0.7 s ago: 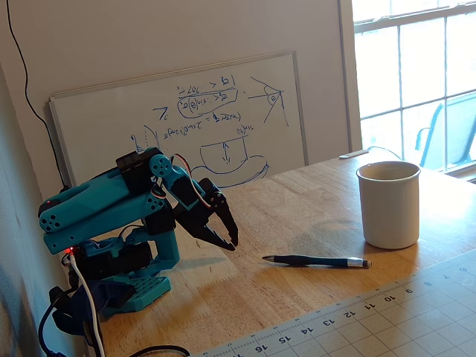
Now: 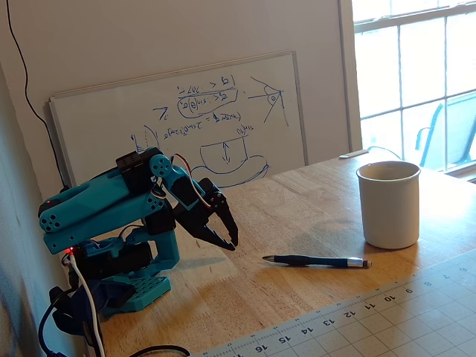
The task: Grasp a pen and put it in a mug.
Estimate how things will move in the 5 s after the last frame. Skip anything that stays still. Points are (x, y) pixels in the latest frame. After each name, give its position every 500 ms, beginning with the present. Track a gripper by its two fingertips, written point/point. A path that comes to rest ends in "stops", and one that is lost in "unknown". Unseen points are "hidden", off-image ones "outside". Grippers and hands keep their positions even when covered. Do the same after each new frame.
dark blue pen: (317, 262) (317, 262) (317, 262) (317, 262) (317, 262) (317, 262) (315, 260) (314, 259) (319, 244) (333, 191) (345, 108)
gripper: (236, 248)/(236, 248) (229, 242)/(229, 242) (243, 219)/(243, 219) (295, 196)/(296, 196) (304, 231)/(311, 239) (303, 254)/(310, 265) (306, 263)/(313, 274) (305, 264)/(310, 271) (305, 263)/(307, 266) (326, 199)/(328, 201) (343, 98)/(346, 98)

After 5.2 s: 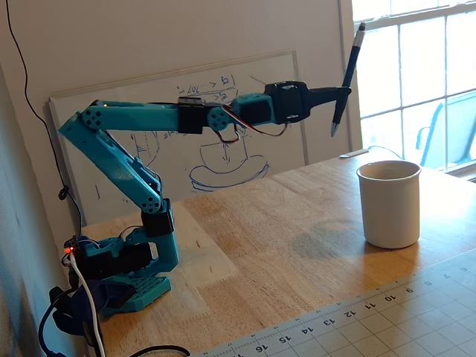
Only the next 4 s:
dark blue pen: (348, 80) (381, 91) (392, 142) (399, 186) (397, 193) stops
gripper: (350, 93)/(353, 92) (381, 100)/(384, 100) (397, 123)/(401, 124) (397, 117)/(407, 117) (369, 86)/(378, 86) (307, 130)/(318, 122) (279, 188)/(279, 188) (258, 234)/(258, 234) (239, 253)/(239, 253)

